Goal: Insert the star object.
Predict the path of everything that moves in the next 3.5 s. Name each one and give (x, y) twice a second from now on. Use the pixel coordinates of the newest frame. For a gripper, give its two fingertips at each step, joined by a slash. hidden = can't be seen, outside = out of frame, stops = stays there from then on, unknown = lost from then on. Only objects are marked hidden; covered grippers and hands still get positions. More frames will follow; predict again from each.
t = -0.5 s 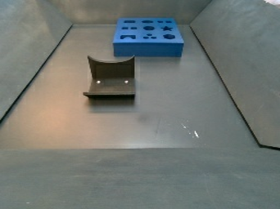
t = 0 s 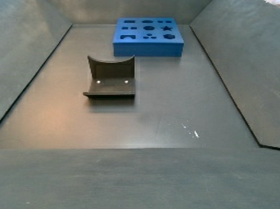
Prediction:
blue star peg: hidden hidden (169, 10) (170, 14) (169, 14) (167, 13) (167, 15) (167, 17)
robot gripper: outside outside (165, 8)/(177, 8) (165, 13)/(177, 13) (164, 11)/(176, 11) (162, 11)/(174, 11) (162, 15)/(174, 15) (162, 19)/(174, 19)

